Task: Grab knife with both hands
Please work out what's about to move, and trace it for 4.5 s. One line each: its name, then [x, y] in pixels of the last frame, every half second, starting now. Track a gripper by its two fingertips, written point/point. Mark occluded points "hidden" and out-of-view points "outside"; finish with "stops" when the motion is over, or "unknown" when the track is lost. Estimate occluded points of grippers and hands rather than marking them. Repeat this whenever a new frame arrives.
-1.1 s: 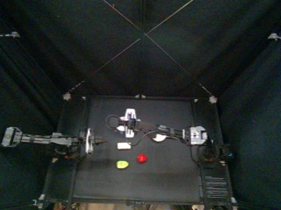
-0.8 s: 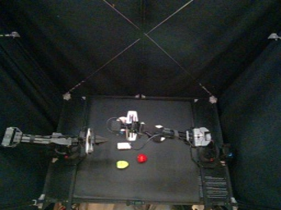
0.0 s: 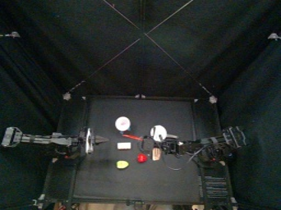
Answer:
red plastic knife: [137, 139] [144, 152] [150, 154] [151, 151] [150, 148] [149, 146] stops
robot's left gripper: [107, 140]/[107, 140] [107, 141]/[107, 141] [107, 142]/[106, 148] [119, 147]/[117, 156] [127, 147]/[125, 156] [134, 146]/[133, 155] [135, 143]/[135, 151] [136, 143]/[136, 152] [136, 145]/[136, 149] [134, 146]/[134, 146]
robot's right gripper: [143, 141]/[143, 137] [156, 152]/[156, 148] [160, 154]/[160, 150] [161, 150]/[160, 147] [161, 147]/[160, 144] stops

